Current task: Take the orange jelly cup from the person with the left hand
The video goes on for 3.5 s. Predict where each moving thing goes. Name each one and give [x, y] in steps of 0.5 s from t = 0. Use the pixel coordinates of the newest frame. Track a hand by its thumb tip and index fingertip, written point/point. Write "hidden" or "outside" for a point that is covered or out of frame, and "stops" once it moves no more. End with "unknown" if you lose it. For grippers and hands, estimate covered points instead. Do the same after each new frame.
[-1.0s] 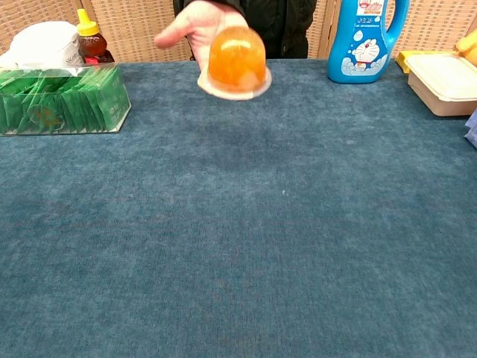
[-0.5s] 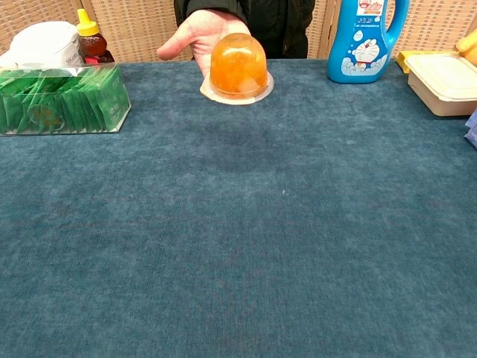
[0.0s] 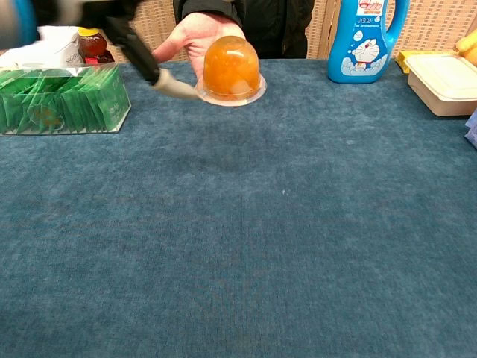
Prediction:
orange jelly cup: [231, 72] [230, 61] [229, 54] [223, 70] [239, 40] [208, 36] [127, 110] [153, 162]
white and black robot hand: [199, 95]/[209, 0] [242, 86]/[265, 7] [239, 71]/[256, 5] [237, 79]/[244, 46] [255, 44]/[262, 10] [225, 40]/[240, 4] [136, 119]/[151, 87] [142, 148]/[162, 81]
person's hand: [151, 59]/[212, 97] [149, 54]/[213, 89] [147, 54]/[217, 84] [144, 58]/[209, 97] [150, 42]/[229, 76] [155, 42]/[242, 79] [152, 31]/[231, 81] [148, 31]/[226, 76]

